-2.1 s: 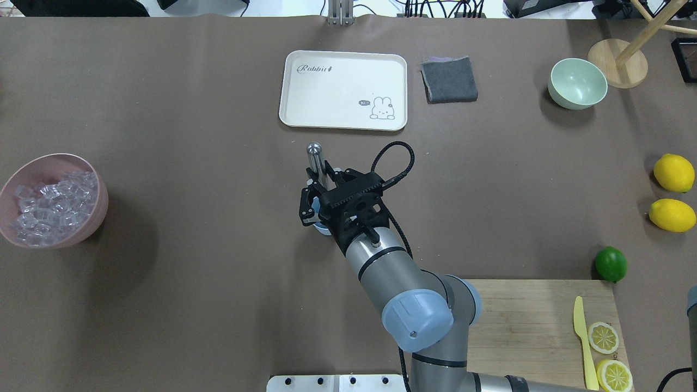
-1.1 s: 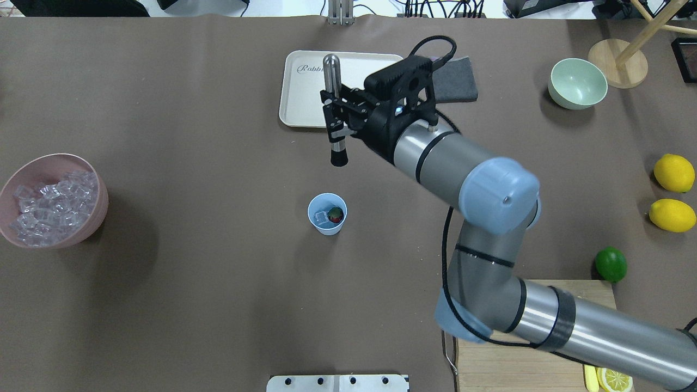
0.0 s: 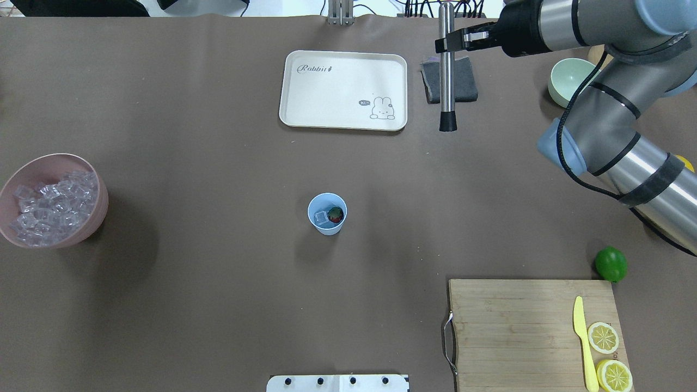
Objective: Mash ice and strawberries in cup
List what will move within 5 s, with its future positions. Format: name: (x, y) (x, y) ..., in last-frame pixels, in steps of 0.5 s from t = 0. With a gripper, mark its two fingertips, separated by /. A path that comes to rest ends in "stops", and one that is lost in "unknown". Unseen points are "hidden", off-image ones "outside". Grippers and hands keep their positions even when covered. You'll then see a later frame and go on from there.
steel muddler with black tip: (446, 65) (501, 72) (547, 76) (560, 105) (558, 127) (551, 149) (553, 161) (552, 169) (542, 173) (532, 173) (530, 173)
robot's right gripper: (435, 46)/(445, 44) (486, 51)/(495, 52) (536, 54)/(543, 56) (546, 84)/(554, 85) (546, 108)/(554, 109) (537, 131)/(546, 132) (541, 145)/(549, 145) (545, 149)/(553, 150) (540, 148)/(557, 149) (556, 117)/(585, 122) (599, 63)/(630, 74)

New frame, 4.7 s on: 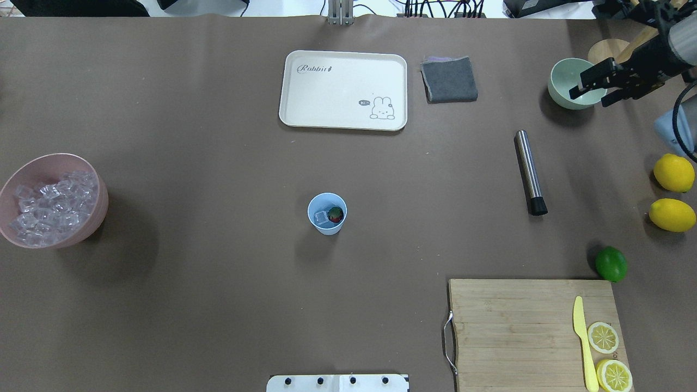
robot's left gripper: outside outside outside outside outside outside outside/(34, 32) outside/(31, 48) outside outside outside
robot's right gripper: (570, 96)/(600, 103) (621, 44)/(654, 57) (671, 7)/outside (684, 6)/outside (668, 41)/outside (668, 62)/outside (685, 82)/outside (688, 90)/outside (690, 91)/outside (695, 103)/outside (694, 113)/outside

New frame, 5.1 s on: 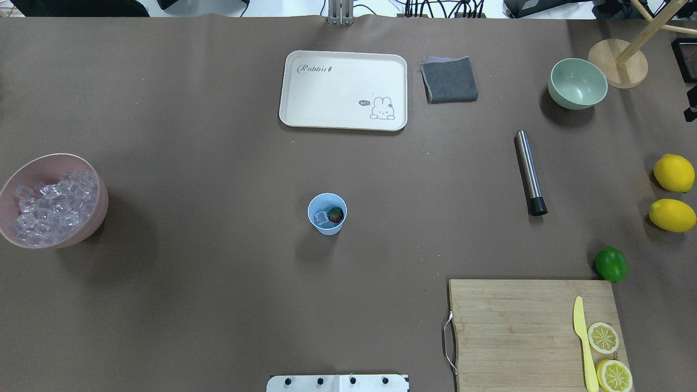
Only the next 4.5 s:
robot's right gripper: (690, 116)/outside (675, 129)/outside (677, 136)/outside (683, 143)/outside (684, 140)/outside (688, 134)/outside (689, 131)/outside outside stops

